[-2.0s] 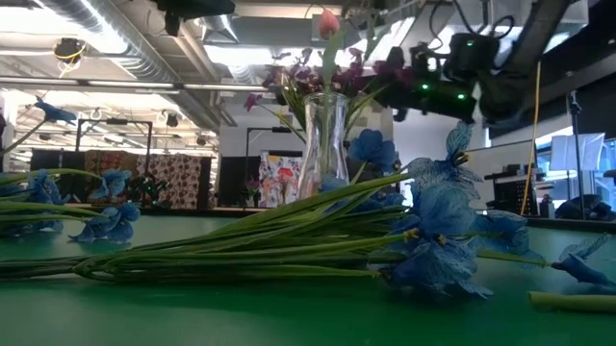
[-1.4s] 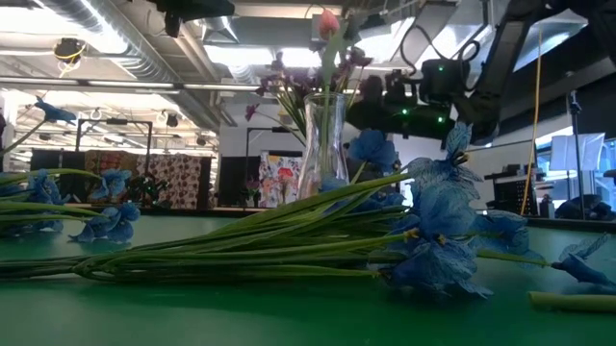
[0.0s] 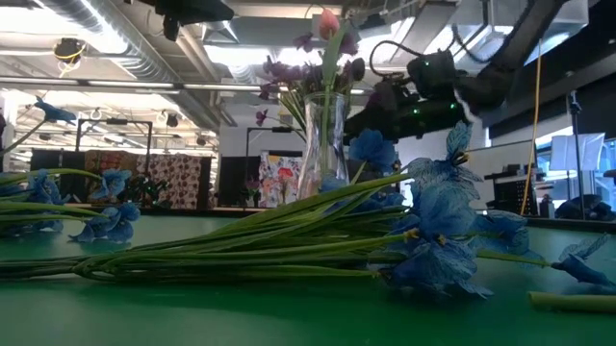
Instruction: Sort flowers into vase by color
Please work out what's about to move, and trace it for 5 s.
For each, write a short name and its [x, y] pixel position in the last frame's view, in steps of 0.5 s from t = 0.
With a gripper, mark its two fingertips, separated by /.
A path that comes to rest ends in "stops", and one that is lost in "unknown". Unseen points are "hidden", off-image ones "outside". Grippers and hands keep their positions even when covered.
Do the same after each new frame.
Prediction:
blue flower bunch: [53, 197] [53, 197] [53, 197] [53, 197] [53, 197] [53, 197] [53, 197] [52, 198] [52, 200] [64, 199] [129, 93]
robot's left gripper: [232, 16]/[232, 16] [232, 16]/[232, 16] [229, 1]/outside [225, 44]/[228, 28] [153, 71]/[161, 53] [10, 45]/[22, 19] outside outside outside outside [99, 121]/[100, 120]
robot's right gripper: [335, 127]/[337, 139] [370, 104]/[373, 117] [415, 27]/[407, 49] outside/[413, 22] outside/[414, 21] outside/[414, 20] outside/[416, 16] outside/[417, 13] outside/[419, 9] outside/[419, 9] outside/[424, 1]

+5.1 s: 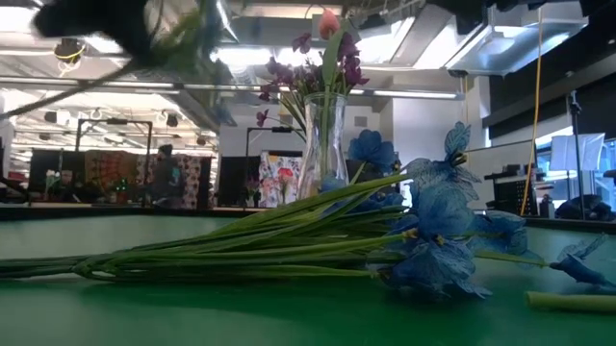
blue flower bunch: [149, 58] hidden [312, 24] [318, 30] [325, 36] [328, 47] [333, 65] [341, 77] stops
robot's left gripper: [149, 74]/[150, 73] outside outside outside outside [331, 8]/[332, 6] [329, 24]/[339, 13] outside outside outside [182, 66]/[167, 16]

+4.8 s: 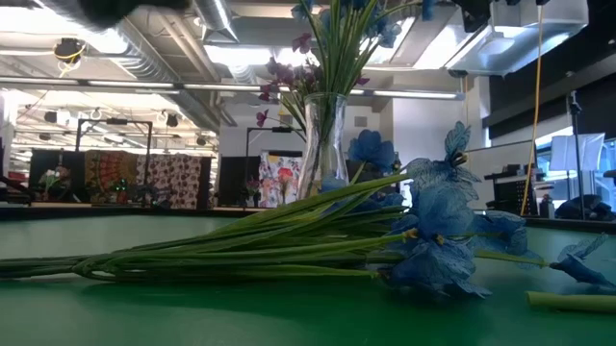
blue flower bunch: [332, 233] [332, 233] [333, 232] [333, 231] [330, 223] [355, 106] hidden hidden hidden hidden hidden
robot's left gripper: outside [145, 139]/[122, 94] [140, 215]/[108, 194] [157, 276]/[120, 287] [141, 285]/[137, 286] [151, 134]/[151, 133] outside outside outside outside outside

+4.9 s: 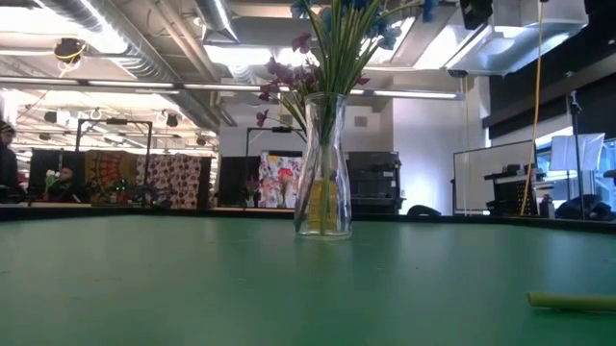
blue flower bunch: hidden [280, 9] [298, 21] [309, 31] [315, 37] [324, 43] stops

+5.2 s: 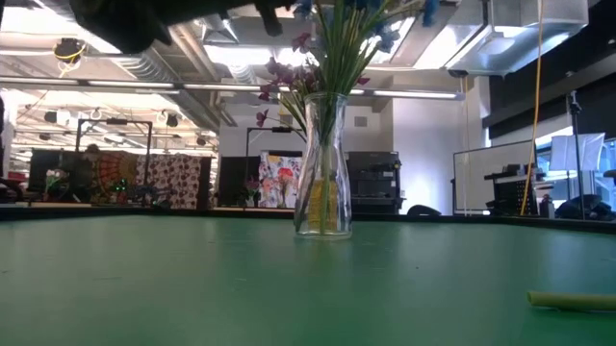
blue flower bunch: [327, 40] [333, 43] [334, 44] [335, 46] [336, 50] [337, 59] [339, 71] stops

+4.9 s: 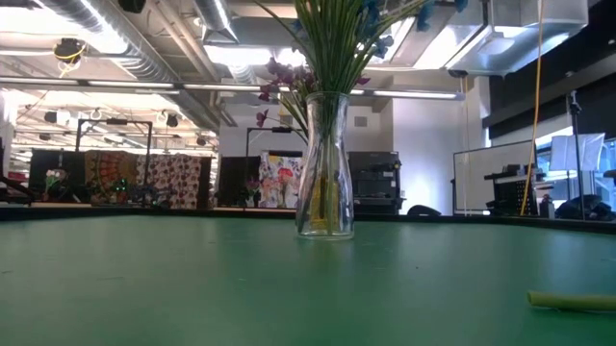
thick green flower stem: [573, 302] [560, 281] hidden hidden hidden hidden hidden hidden hidden hidden hidden
robot's right gripper: outside outside outside [601, 23]/[599, 23] outside outside outside outside outside stops

